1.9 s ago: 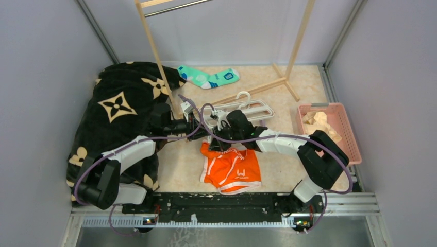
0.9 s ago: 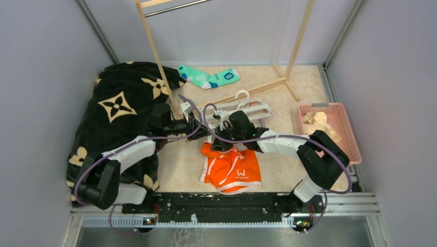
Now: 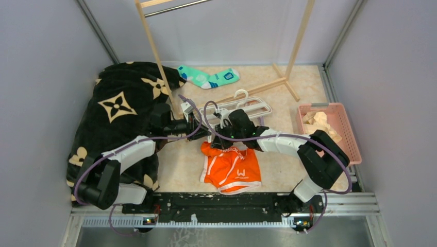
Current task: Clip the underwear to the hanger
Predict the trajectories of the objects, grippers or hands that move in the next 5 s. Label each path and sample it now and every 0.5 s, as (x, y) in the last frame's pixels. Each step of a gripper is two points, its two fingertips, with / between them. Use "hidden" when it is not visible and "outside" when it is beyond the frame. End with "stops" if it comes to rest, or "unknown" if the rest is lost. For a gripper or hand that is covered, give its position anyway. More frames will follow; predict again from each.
robot's right gripper: (211, 146)/(212, 145) (211, 146)/(212, 146) (210, 148)/(211, 147) (210, 147)/(210, 147) (215, 153)/(215, 153) (215, 157)/(218, 153) (215, 154)/(216, 154) (214, 151)/(214, 150) (211, 148)/(211, 147) stops

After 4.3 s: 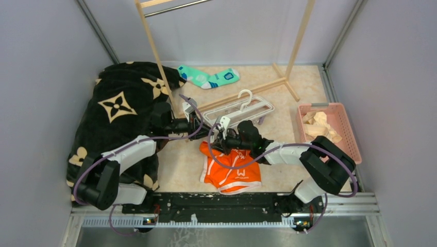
robot's right gripper: (210, 145)/(210, 145) (211, 144)/(211, 144) (211, 144)/(211, 144) (212, 144)/(212, 143) (213, 144)/(213, 144) (212, 151)/(212, 151) (214, 149)/(214, 149) (218, 153)/(218, 152) (220, 154)/(220, 154) (214, 153)/(214, 153) (212, 151)/(212, 150)

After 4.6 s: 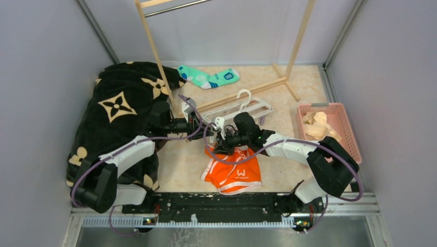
robot's right gripper: (212, 152)/(213, 151) (212, 150)/(212, 150) (212, 148)/(212, 147) (212, 148)/(212, 148) (213, 147)/(213, 147) (215, 151)/(215, 151) (217, 151)/(217, 151) (217, 158)/(217, 157) (218, 166)/(218, 162) (217, 174)/(215, 159) (212, 174)/(209, 162)

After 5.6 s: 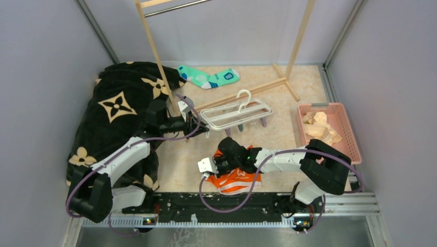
robot's right gripper: (210, 171)/(210, 170) (209, 174)/(207, 165) (209, 170)/(208, 168) (208, 172)/(207, 165) (214, 174)/(212, 165) (214, 173)/(213, 166) (212, 162)/(212, 161) (214, 151)/(214, 150) (211, 147)/(211, 146) stops

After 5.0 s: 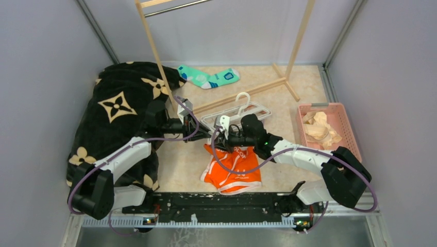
robot's left gripper: (211, 133)/(211, 135) (211, 133)/(211, 135) (211, 132)/(211, 134) (211, 132)/(211, 134) (211, 132)/(211, 134) (211, 133)/(211, 135) (211, 134)/(211, 136) (211, 134)/(211, 136) (210, 133)/(210, 138) (210, 128)/(211, 143) (201, 118)/(208, 132)
robot's right gripper: (210, 145)/(210, 144) (210, 144)/(210, 143) (210, 142)/(210, 142) (210, 141)/(210, 141) (210, 140)/(211, 140) (211, 140)/(211, 140) (211, 141)/(211, 141) (211, 141)/(211, 140) (211, 141)/(211, 140) (211, 141)/(211, 141) (206, 140)/(209, 134)

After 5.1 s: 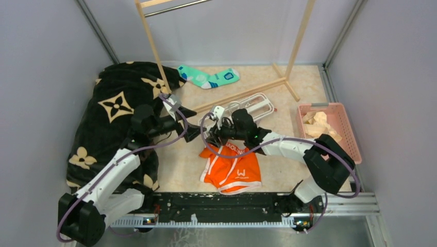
white clip hanger: (237, 114) (234, 117) (234, 117) (234, 117) (232, 116) (229, 117) stops
robot's left gripper: (197, 114)/(206, 128) (187, 116)/(201, 118) (199, 124)/(215, 128) (197, 126)/(213, 130) (196, 125)/(212, 130) (195, 124)/(212, 129) (196, 122)/(213, 128) (204, 119)/(218, 127) (212, 122)/(224, 132) (217, 122)/(227, 132) (228, 121)/(234, 135)
robot's right gripper: (205, 140)/(209, 132) (222, 126)/(237, 117) (263, 100)/(277, 101) (263, 105)/(272, 104) (265, 110)/(269, 110) (264, 115)/(266, 116) (263, 112)/(277, 116) (259, 134)/(270, 138) (249, 143)/(257, 146) (249, 146)/(251, 147) (251, 135)/(252, 135)

